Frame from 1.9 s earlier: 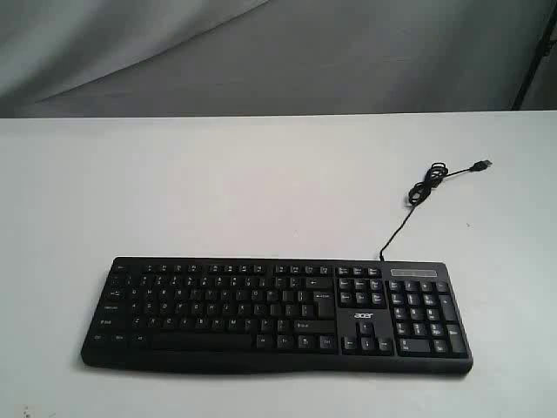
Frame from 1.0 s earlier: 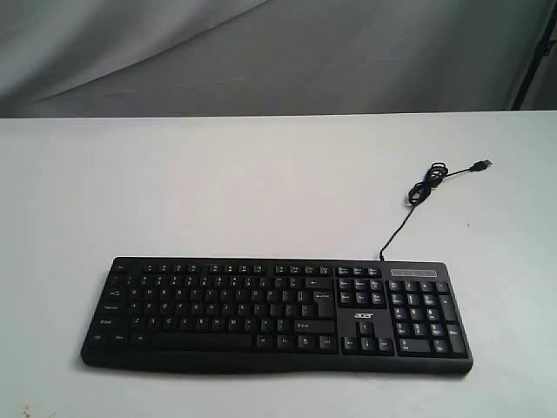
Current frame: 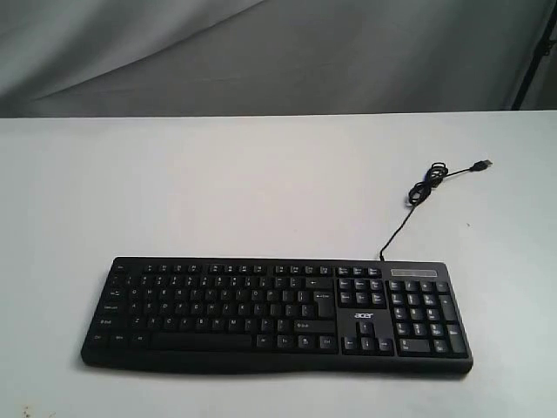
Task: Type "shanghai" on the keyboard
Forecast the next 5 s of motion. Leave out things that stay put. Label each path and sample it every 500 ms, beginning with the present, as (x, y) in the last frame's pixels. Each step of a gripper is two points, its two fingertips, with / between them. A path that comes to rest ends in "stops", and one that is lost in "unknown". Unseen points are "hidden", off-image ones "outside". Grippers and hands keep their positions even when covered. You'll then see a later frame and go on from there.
robot's right gripper: outside outside (354, 91)/(354, 91) (174, 240)/(174, 240) (137, 288)/(137, 288) (134, 301)/(134, 301) (139, 299)/(139, 299) (141, 287)/(141, 287) (205, 291)/(205, 291) (205, 296)/(205, 296) (207, 303)/(207, 303)

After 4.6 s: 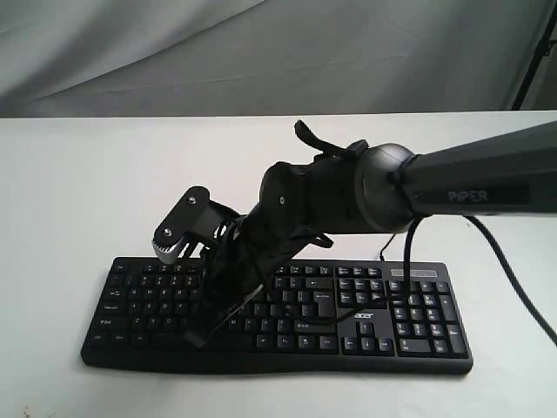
robot's right gripper: (205, 295)/(205, 295) (205, 299)/(205, 299) (128, 283)/(128, 283) (121, 294)/(121, 294) (122, 297)/(122, 297) (125, 305)/(125, 305) (162, 273)/(162, 273) (206, 303)/(206, 303) (209, 313)/(209, 313) (209, 314)/(209, 314) (188, 300)/(188, 300)

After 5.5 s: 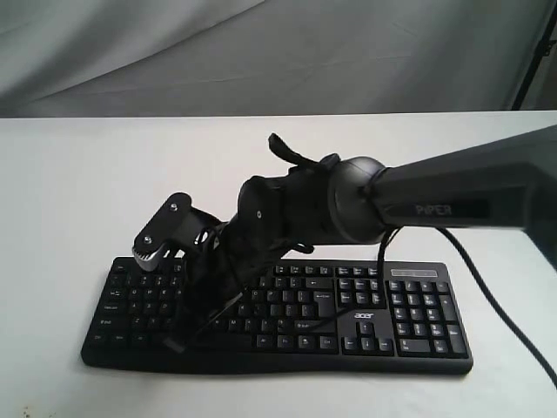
robot's right gripper: (189, 299)/(189, 299) (203, 293)/(203, 293) (204, 297)/(204, 297) (203, 302)/(203, 302) (123, 289)/(123, 289) (123, 300)/(123, 300) (138, 280)/(138, 280) (226, 275)/(226, 275) (231, 286)/(231, 286) (236, 283)/(236, 283) (238, 289)/(238, 289)

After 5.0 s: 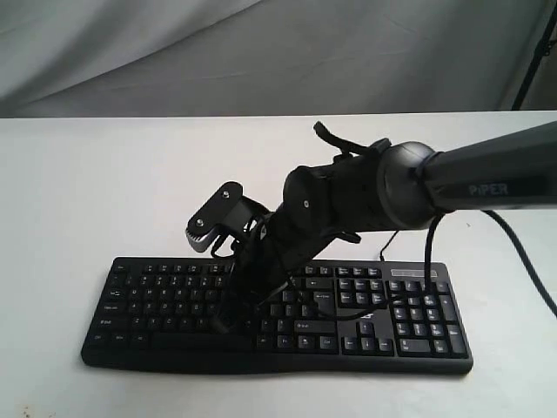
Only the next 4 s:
robot's right gripper: (238, 289)/(238, 289) (232, 233)/(232, 233) (233, 141)/(233, 141) (303, 27)/(303, 27) outside outside stops

